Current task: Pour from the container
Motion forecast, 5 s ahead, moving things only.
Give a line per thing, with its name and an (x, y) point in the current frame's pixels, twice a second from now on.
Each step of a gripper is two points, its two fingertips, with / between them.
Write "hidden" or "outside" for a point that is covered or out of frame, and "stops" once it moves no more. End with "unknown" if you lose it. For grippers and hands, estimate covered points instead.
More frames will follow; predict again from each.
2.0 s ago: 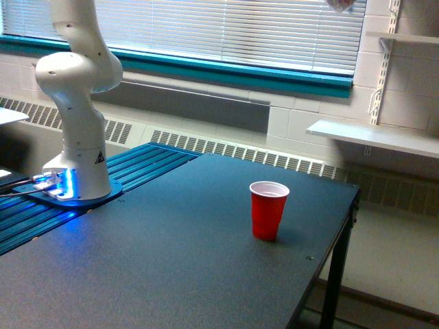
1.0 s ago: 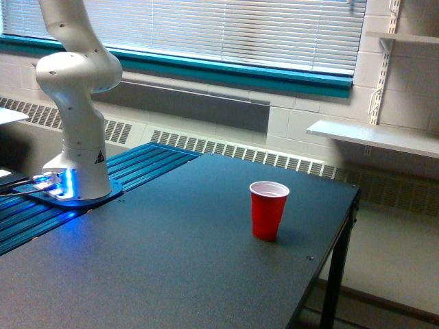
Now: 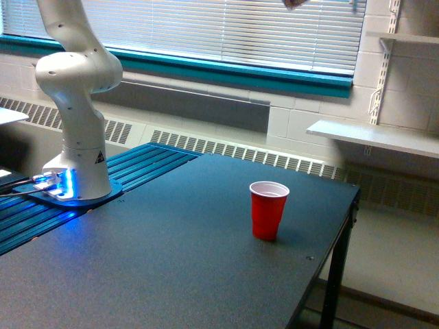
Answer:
clear plastic cup: (296, 1) (288, 10) (272, 33) (263, 52) (260, 72) (258, 99) (256, 120) (260, 134) (263, 141) (263, 146) (261, 150)
small wrapped candies: (294, 3) (278, 21) (260, 46) (251, 64) (247, 85) (246, 110) (246, 131) (252, 144) (255, 150) (255, 155) (254, 157)
gripper: outside (288, 11)/(289, 10) (269, 41)/(270, 40) (260, 58)/(260, 57) (256, 80)/(256, 79) (252, 109)/(253, 107) (244, 129)/(245, 127) (255, 142)/(256, 140) (253, 146)/(255, 144) (253, 152)/(254, 150) (250, 155)/(251, 153)

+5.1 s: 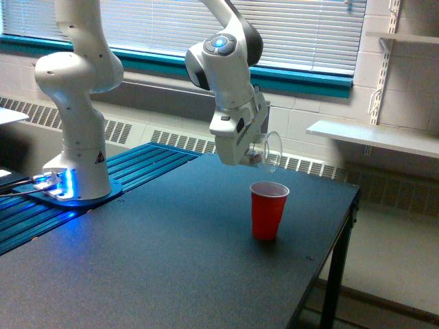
clear plastic cup: (260, 150) (266, 154) (263, 150) (259, 146) (256, 143) (253, 147) (253, 152) (255, 157) (255, 160) (255, 162) (257, 165)
small wrapped candies: (253, 158) (261, 160) (258, 158) (255, 155) (252, 153) (250, 157) (250, 161) (251, 165) (251, 168) (252, 171) (255, 177)
gripper: (249, 155)/(251, 152) (255, 156)/(256, 154) (250, 158)/(252, 156) (246, 152)/(247, 150) (245, 147)/(247, 145) (241, 150)/(243, 147) (242, 153)/(244, 151) (242, 158)/(244, 156) (239, 159)/(241, 157) (243, 162)/(245, 159) (247, 166)/(249, 164)

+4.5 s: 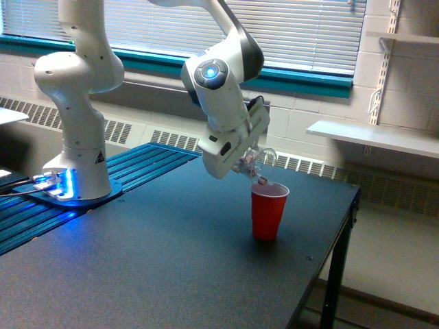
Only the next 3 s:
clear plastic cup: (255, 162) (257, 165) (258, 167) (259, 168) (260, 169) (261, 169) (264, 152)
small wrapped candies: (252, 171) (255, 177) (258, 182) hidden hidden hidden hidden
gripper: (243, 162)/(245, 159) (247, 166)/(249, 164) (245, 167)/(248, 164) (246, 166)/(248, 164) (248, 167)/(250, 164) (250, 167)/(252, 165) (252, 154)/(254, 151)

